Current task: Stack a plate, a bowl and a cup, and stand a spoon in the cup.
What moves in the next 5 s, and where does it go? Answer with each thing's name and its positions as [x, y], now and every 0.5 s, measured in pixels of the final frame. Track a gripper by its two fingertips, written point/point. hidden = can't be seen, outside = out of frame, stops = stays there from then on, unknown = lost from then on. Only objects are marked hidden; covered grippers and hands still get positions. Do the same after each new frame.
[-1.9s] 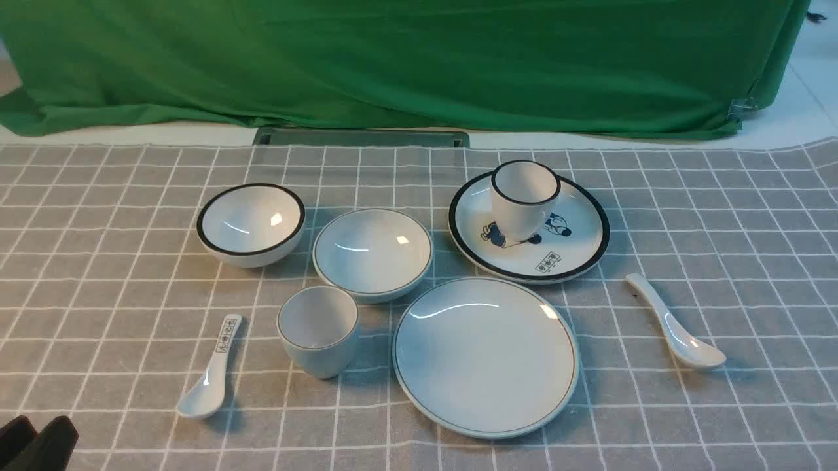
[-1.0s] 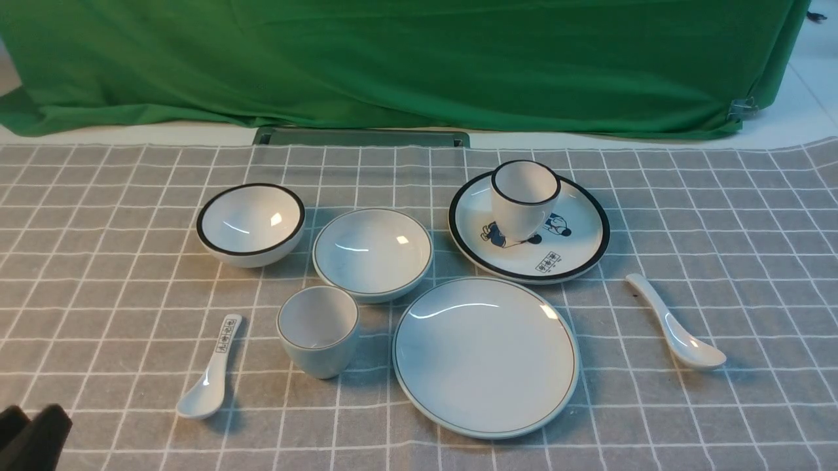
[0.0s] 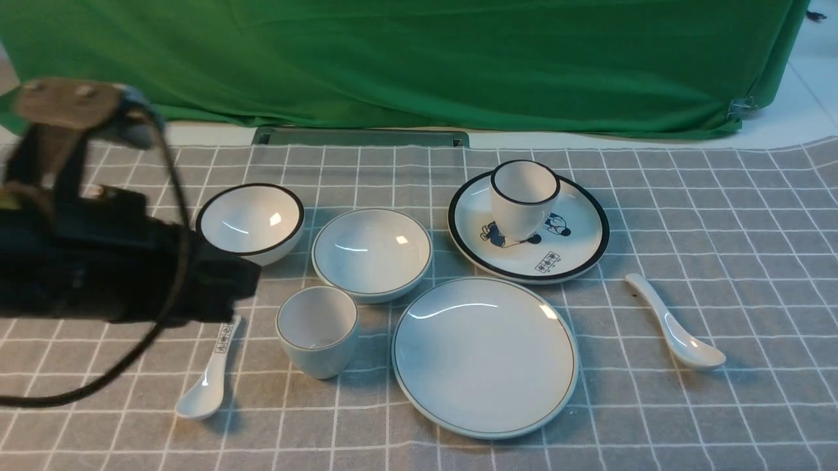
white bowl with thin rim: [372, 254] [372, 254] [372, 254] [371, 255] [366, 244] [460, 266] [475, 344] stops
white cup with thin rim: [318, 331] [318, 331] [318, 331] [318, 331] [318, 331] [318, 331] [318, 331] [318, 331] [318, 331] [318, 331] [343, 319]
robot's left gripper: [267, 297]/[269, 298] [383, 278]/[385, 279] [403, 249]/[413, 261] [396, 268]/[416, 289] [405, 271]/[410, 276] [498, 291]/[500, 294] [513, 381]/[514, 384] [508, 390]/[515, 410] [439, 322]/[459, 370] [303, 319]/[320, 356] [313, 362]/[316, 370]

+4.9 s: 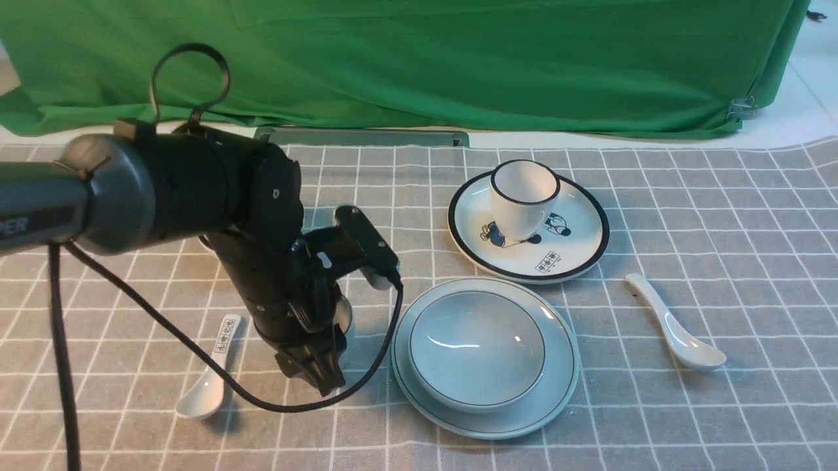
white cup with thin rim: [314, 332] [456, 266] [467, 322] [478, 330] stops
plain white ceramic spoon: [677, 326] [677, 326] [677, 326] [677, 326] [677, 326] [677, 326] [677, 326] [680, 329] [625, 303] [529, 260] [466, 245]
robot's left gripper: [310, 353]/[318, 376] [456, 294]/[457, 297] [475, 351]/[476, 354] [488, 329]/[501, 364] [496, 190]/[503, 199] [327, 306]/[327, 306] [291, 341]/[292, 342] [291, 349]/[292, 350] [282, 356]/[283, 357] [283, 342]/[284, 343] [283, 342]/[284, 344]
robot's right gripper: outside outside outside outside [734, 323]/[776, 307] [644, 296]/[676, 282] [634, 310]/[664, 298] [648, 310]/[660, 304] [645, 260]/[660, 253] [500, 224]/[517, 214] [440, 214]/[456, 204]

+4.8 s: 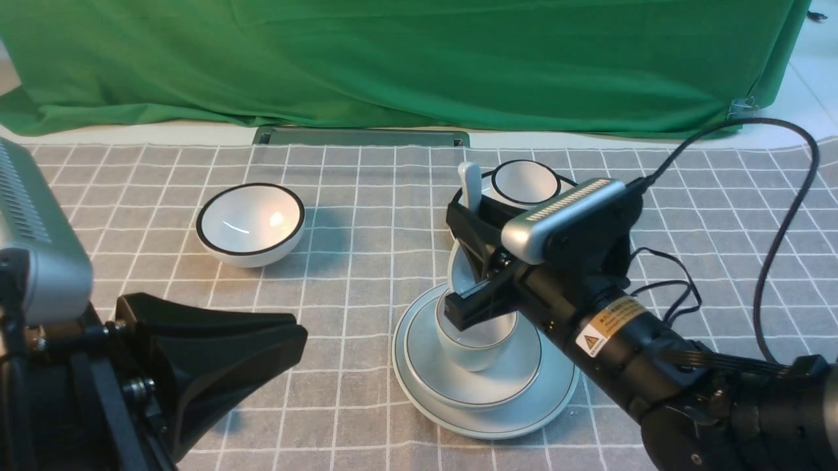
plain white ceramic spoon: [467, 237] [464, 257] [461, 278] [458, 295] stops
robot's left gripper: [283, 342]/[284, 343] [283, 343]/[284, 344] [283, 343]/[284, 345] [280, 329]/[281, 331] [204, 374]/[205, 375] [232, 448]/[233, 450] [234, 456]/[235, 457] [234, 456]/[235, 457] [234, 456]/[236, 457] [183, 408]/[184, 409] [39, 431]/[41, 431]
robot's right gripper: [446, 211]/[463, 201] [441, 232]/[457, 221] [438, 273]/[455, 260] [461, 258]/[496, 231] [669, 372]/[676, 362] [716, 414]/[727, 401] outside outside outside outside outside

